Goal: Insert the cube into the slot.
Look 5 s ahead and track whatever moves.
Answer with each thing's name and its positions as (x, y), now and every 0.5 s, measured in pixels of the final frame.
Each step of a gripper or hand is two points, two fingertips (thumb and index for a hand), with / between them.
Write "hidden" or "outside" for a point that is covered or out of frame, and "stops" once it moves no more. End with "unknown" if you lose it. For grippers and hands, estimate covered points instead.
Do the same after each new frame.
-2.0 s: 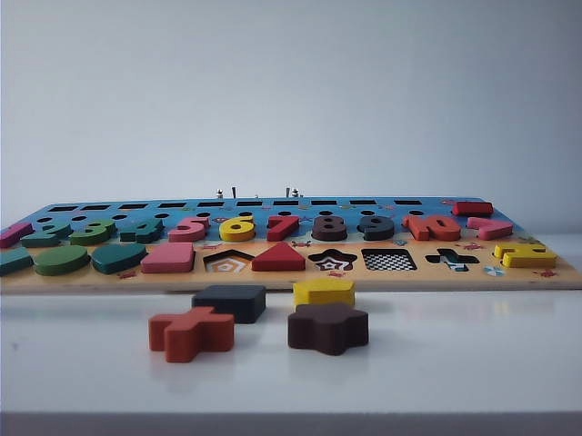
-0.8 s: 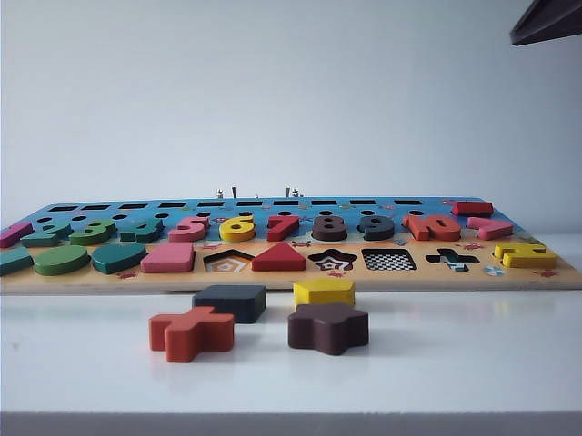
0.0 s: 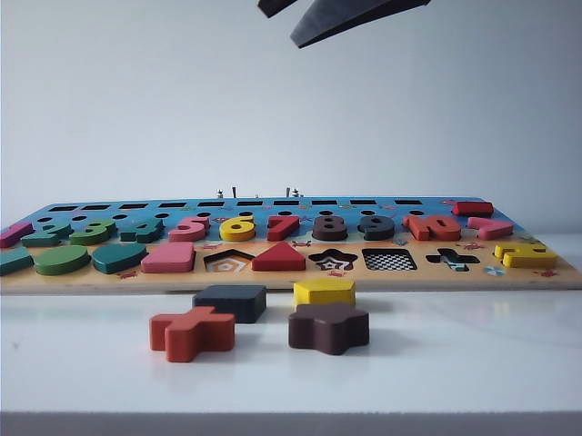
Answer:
dark blue square block: (229, 303) (229, 303) (229, 303) (229, 303) (229, 303) (231, 302) (236, 276) (276, 190) (366, 191) (384, 207) (385, 222)
robot's left gripper: (6, 15)/(6, 15) outside stops
robot's right gripper: (264, 24)/(293, 52) (243, 152)/(287, 166) (235, 239)/(267, 226) (207, 325)/(242, 294) (204, 329)/(232, 305) (207, 327)/(229, 307) (208, 320)/(228, 302) (274, 182)/(283, 169) (366, 204)/(364, 187) (382, 228)/(375, 209) (379, 241)/(373, 221)

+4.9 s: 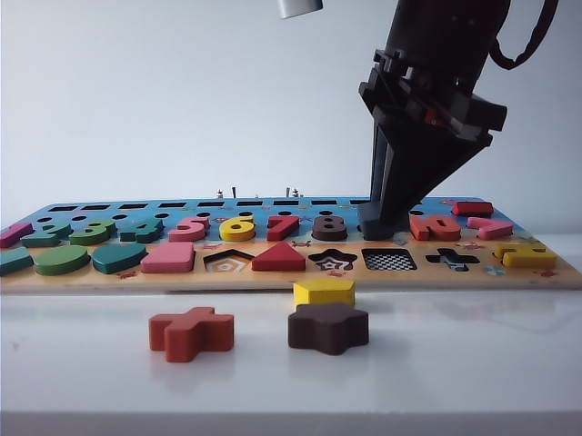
dark blue square block: (384, 218) (389, 233) (388, 238) (386, 246) (386, 250) (392, 251) (392, 252) stops
robot's right gripper: (378, 237)/(373, 217) (382, 250)/(375, 230) (383, 256)/(377, 236) (381, 266)/(374, 246) (381, 269)/(374, 248) (388, 270)/(381, 249) (386, 271)/(379, 250) (383, 272)/(376, 251) (382, 271)/(376, 250) (379, 270)/(373, 246) (380, 271)/(373, 242)

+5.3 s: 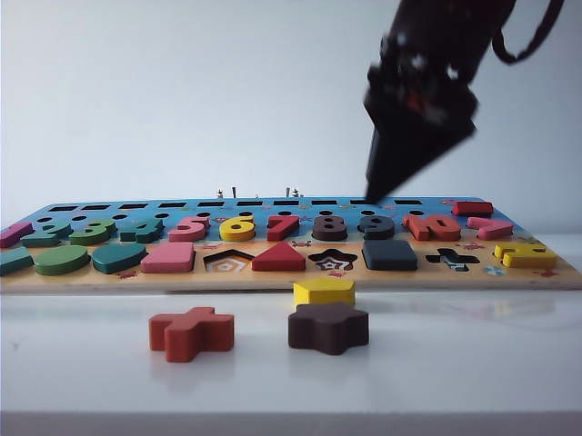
robot's left gripper: outside outside outside outside (28, 19)/(28, 19) outside outside outside outside stops
robot's right gripper: (368, 226)/(369, 200) (355, 110)/(385, 103) (477, 120)/(515, 117) (568, 118)/outside outside outside outside outside outside stops

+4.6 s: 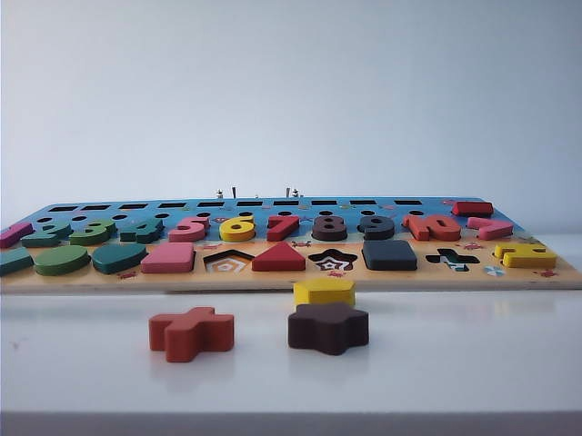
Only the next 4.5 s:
dark blue square block: (390, 255) (390, 255) (390, 255) (390, 255) (390, 255) (394, 235) (475, 289) (517, 321) stops
human hand: outside outside outside (537, 80)/(455, 93) (462, 193)/(389, 204) (425, 231)/(363, 242) (514, 292)/(435, 297) (571, 324)/(456, 312) outside outside

